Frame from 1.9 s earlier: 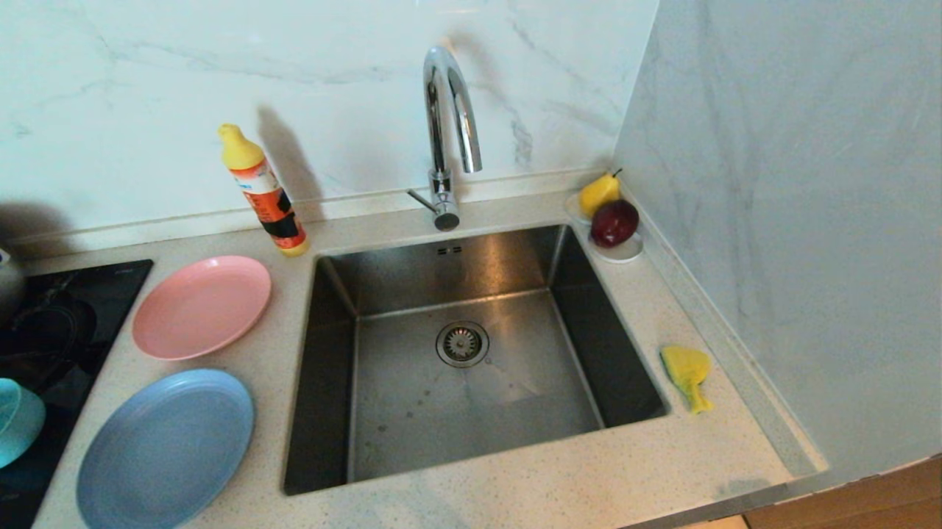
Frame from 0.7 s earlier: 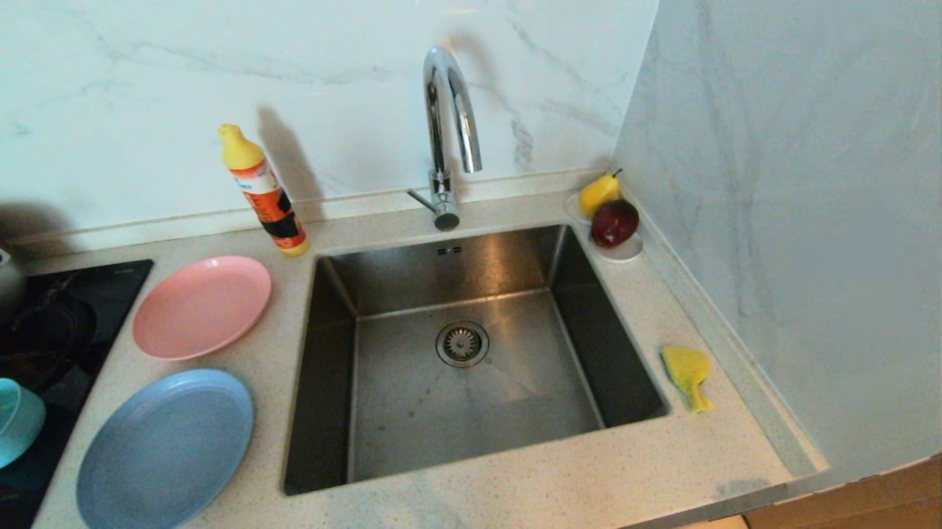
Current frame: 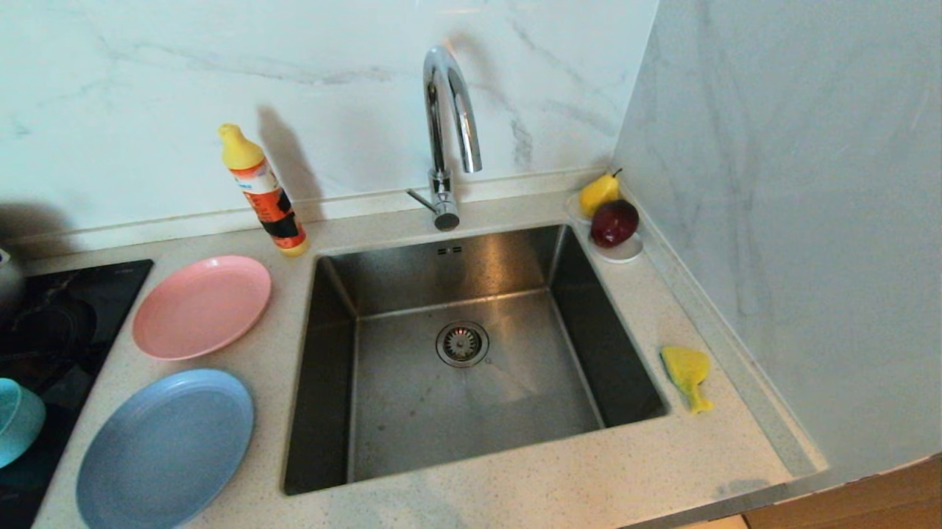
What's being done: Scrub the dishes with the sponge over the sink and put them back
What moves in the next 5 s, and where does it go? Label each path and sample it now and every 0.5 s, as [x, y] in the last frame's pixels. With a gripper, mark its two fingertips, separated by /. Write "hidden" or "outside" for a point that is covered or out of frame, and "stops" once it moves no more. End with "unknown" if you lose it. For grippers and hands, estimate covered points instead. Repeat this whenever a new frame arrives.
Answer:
robot's left gripper: outside outside [162, 269]/[163, 269] [219, 279]/[220, 279] [220, 286]/[249, 280] [215, 276]/[270, 266] [219, 261]/[280, 250] [224, 250]/[285, 239] [229, 236]/[290, 225] [230, 227]/[290, 216] [237, 223]/[289, 213]

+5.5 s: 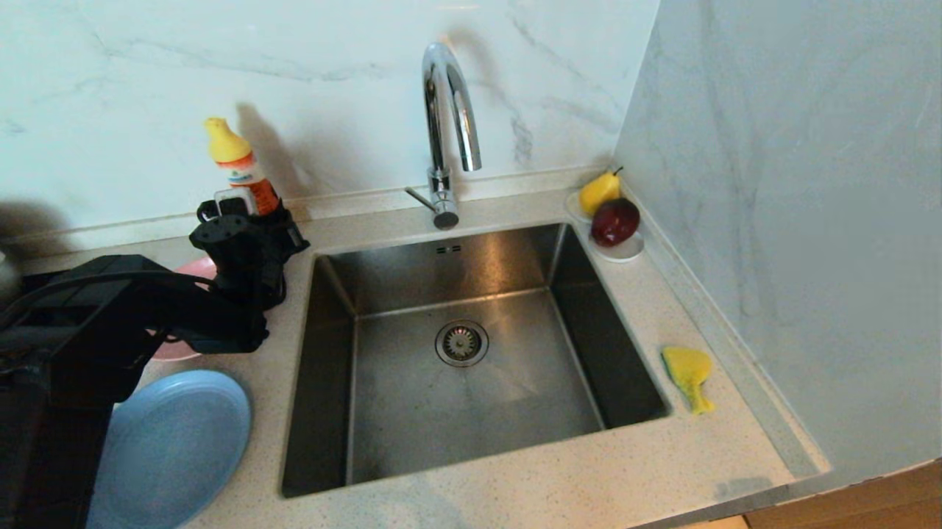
yellow and orange dish soap bottle: [253, 185] [249, 179] [225, 148] [191, 109] [157, 69] [131, 32] [228, 28] [324, 25] [418, 32] [508, 68] [598, 105]
robot's left gripper: [250, 220]/[279, 214] [246, 215]/[274, 209] [226, 190]/[257, 183] [188, 145]/[226, 139] [117, 61]/[176, 66] [76, 11]/[145, 24] outside/[212, 20] outside/[310, 15] outside/[443, 19] [488, 48]/[543, 82] [551, 135]/[596, 170]

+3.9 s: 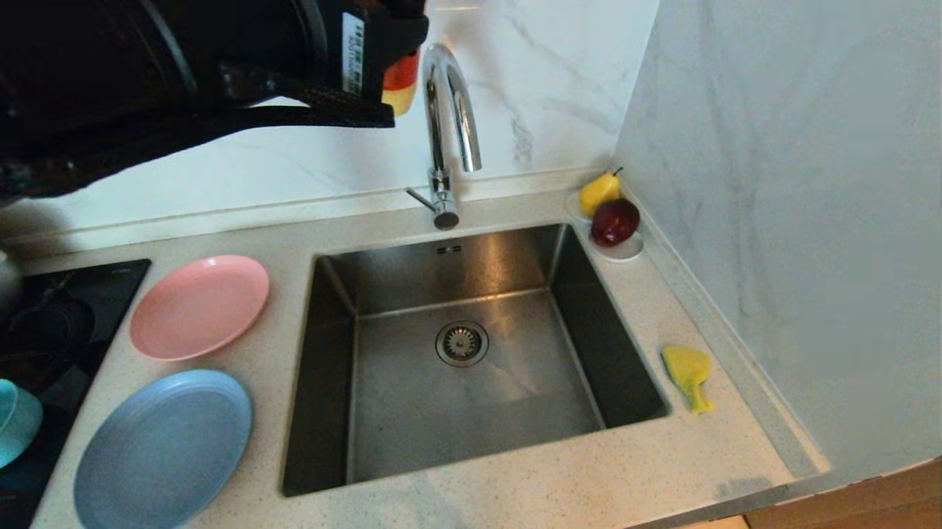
yellow and orange dish soap bottle: [395, 22] [484, 59] [574, 95] [657, 138] [649, 239] [645, 290] [638, 326] [617, 326] [615, 334] [601, 338] [610, 350]
robot's left gripper: outside/[413, 21] [462, 26]/[519, 59] [540, 115]/[589, 150] [559, 196]/[597, 231] [562, 261]/[591, 296] [569, 293]/[590, 329] [569, 322]/[583, 358] [555, 321]/[566, 356] [564, 320]/[573, 352] [556, 326]/[563, 357] [570, 337]/[575, 368]

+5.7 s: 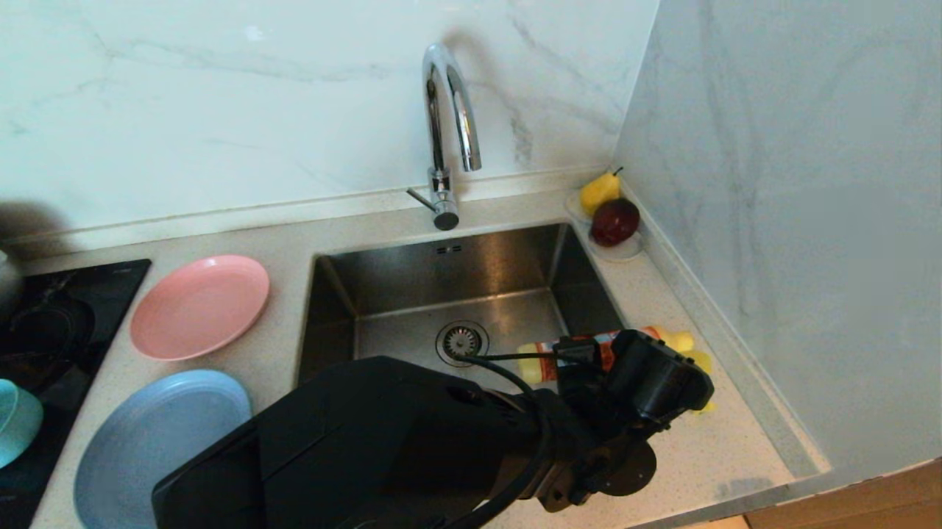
yellow and orange dish soap bottle: [603, 354] [606, 347] [606, 343] [606, 340] [599, 342] [609, 350] [612, 358] [610, 356] [606, 348] [617, 359] [636, 365]
yellow and green sponge: [687, 375] [687, 375] [687, 375] [687, 375] [687, 375] [687, 375] [687, 375] [689, 374] [691, 373] [696, 375] [710, 384]
robot's left gripper: [563, 339]/[567, 370] [569, 331]/[574, 361] [569, 332]/[573, 361] [571, 330]/[574, 360] [562, 330]/[566, 360] [573, 336]/[576, 367] [579, 347]/[581, 379] [582, 343]/[585, 374] [582, 337]/[586, 369] [595, 350]/[599, 382] [614, 357]/[618, 388]

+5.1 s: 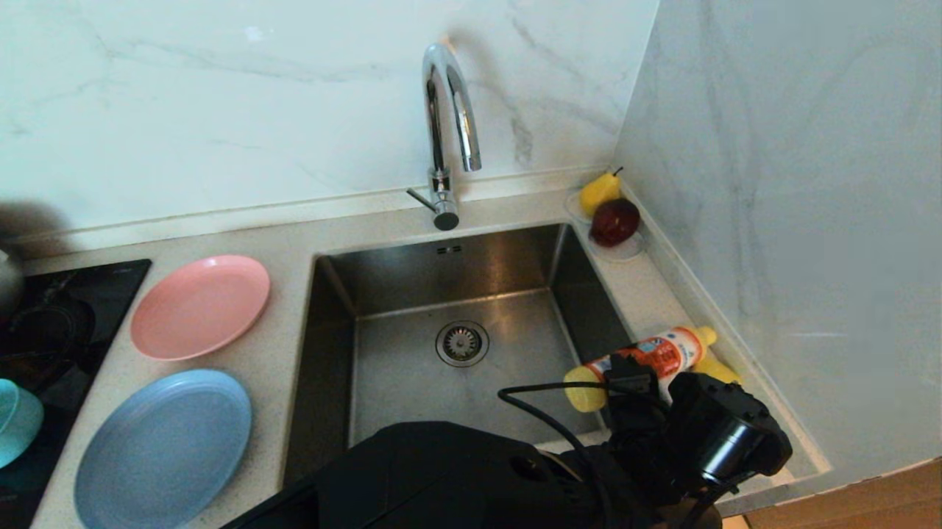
yellow and orange dish soap bottle: [639, 366] [645, 362] [646, 356] [645, 361] [642, 367] [643, 366] [623, 361] [602, 355] [564, 359] [470, 404] [468, 401]
robot's left gripper: [614, 357]/[618, 388] [626, 354]/[627, 386] [637, 347]/[639, 380] [636, 357]/[637, 389] [623, 358]/[621, 390] [622, 356]/[619, 388] [634, 332]/[636, 363] [648, 322]/[651, 353] [654, 329]/[654, 330] [653, 314]/[653, 315] [647, 231]/[648, 232]

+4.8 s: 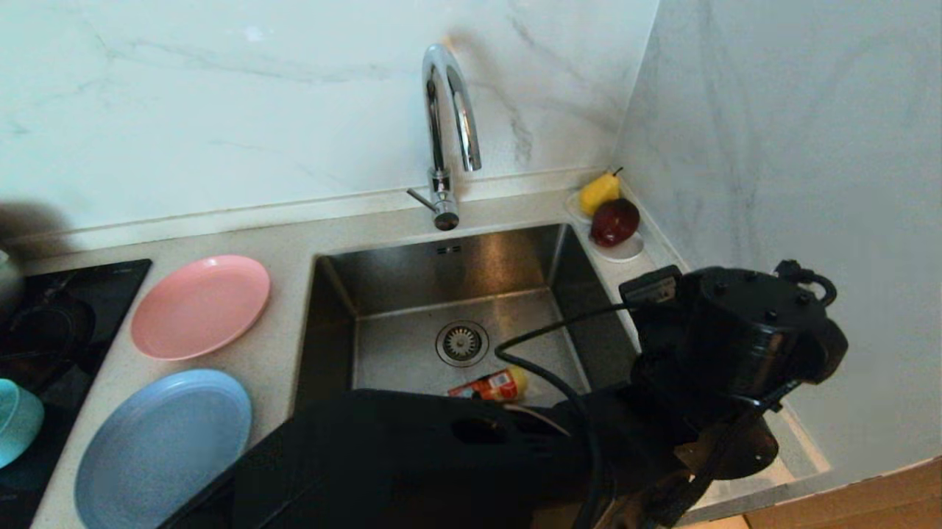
robot's left gripper: [646, 275]/[647, 276] [641, 167]/[642, 168] [597, 200]/[598, 201] [526, 320]/[527, 321] [532, 382]/[533, 383] [518, 385]/[518, 385] [504, 375]/[505, 376] [474, 367]/[475, 368] [448, 360]/[449, 361] stops

